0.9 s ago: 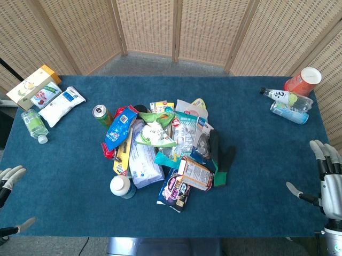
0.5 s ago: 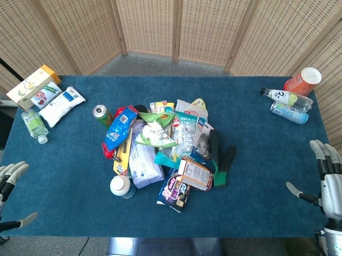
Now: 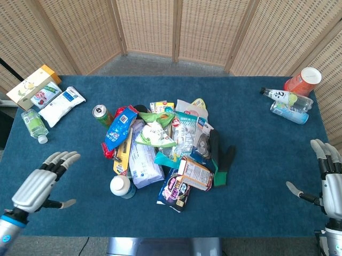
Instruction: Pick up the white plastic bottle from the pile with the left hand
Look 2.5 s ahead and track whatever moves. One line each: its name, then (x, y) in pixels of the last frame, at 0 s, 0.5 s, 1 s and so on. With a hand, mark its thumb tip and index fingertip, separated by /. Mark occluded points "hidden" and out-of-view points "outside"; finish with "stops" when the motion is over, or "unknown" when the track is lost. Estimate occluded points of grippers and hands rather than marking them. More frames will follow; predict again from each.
white plastic bottle: (123, 187) (123, 187) (123, 186) (122, 185) (114, 177) (97, 165)
green can: (103, 116) (103, 116) (103, 116) (103, 116) (97, 114) (88, 115)
blue snack bag: (120, 129) (120, 129) (120, 129) (119, 129) (116, 129) (103, 132)
red snack packet: (114, 133) (114, 133) (114, 133) (113, 133) (109, 132) (108, 129)
yellow blister pack: (123, 152) (123, 152) (123, 152) (123, 151) (121, 146) (116, 140)
left robot hand: (76, 201)/(80, 155) (105, 206)/(113, 164) (118, 201)/(122, 163) (125, 194)/(125, 170) (119, 186)/(116, 163) (103, 176)/(97, 150)

